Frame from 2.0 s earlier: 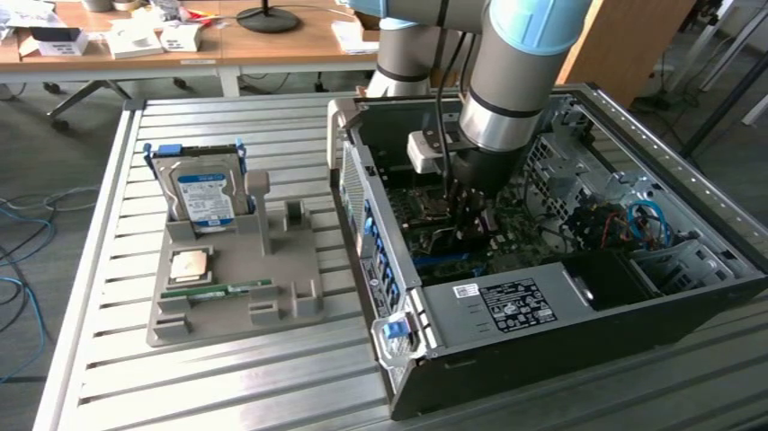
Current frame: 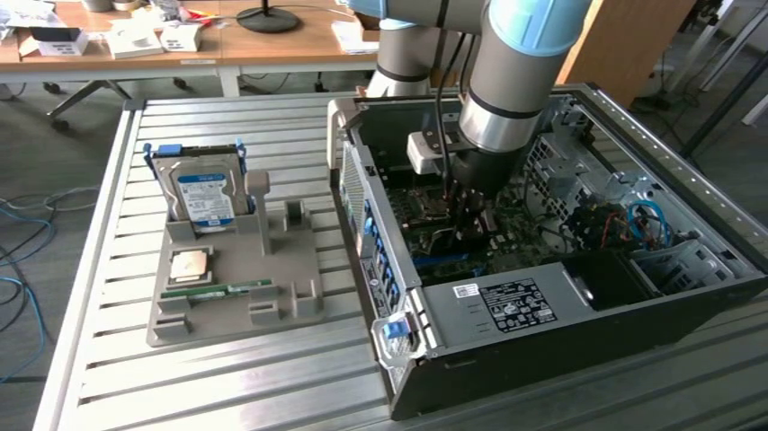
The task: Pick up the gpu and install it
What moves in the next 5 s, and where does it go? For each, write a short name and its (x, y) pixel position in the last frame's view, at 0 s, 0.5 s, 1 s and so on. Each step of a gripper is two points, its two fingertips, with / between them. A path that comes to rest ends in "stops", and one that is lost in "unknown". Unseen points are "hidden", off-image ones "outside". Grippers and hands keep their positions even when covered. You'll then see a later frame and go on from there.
gripper: (452, 232)/(456, 242) (452, 232)/(456, 242) (452, 232)/(456, 242) (451, 230)/(457, 244) (452, 228)/(458, 241) (453, 223)/(459, 236) (456, 216)/(462, 229) (458, 209)/(465, 222) (460, 202)/(467, 216) (462, 197)/(469, 211) (463, 195)/(469, 209)

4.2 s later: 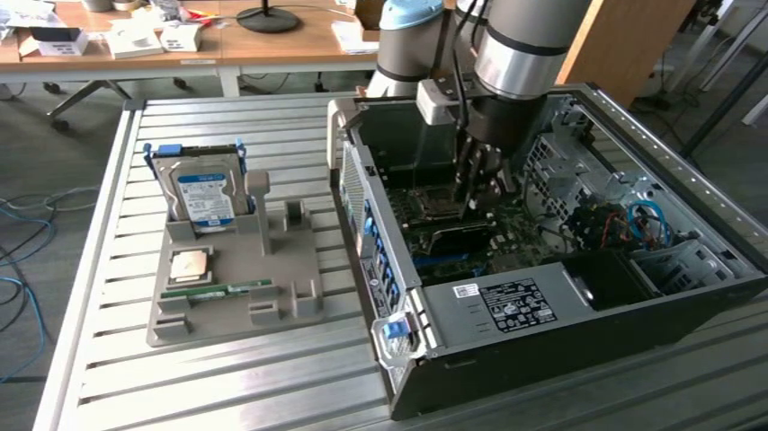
gripper: (461, 200)/(468, 213) (462, 195)/(469, 209) (463, 195)/(469, 209) (463, 195)/(469, 209) (463, 195)/(469, 209) (465, 201)/(466, 203) (466, 202)/(466, 202) (463, 201)/(463, 201) (456, 200)/(456, 200) (454, 204)/(454, 204) (453, 206)/(453, 206)

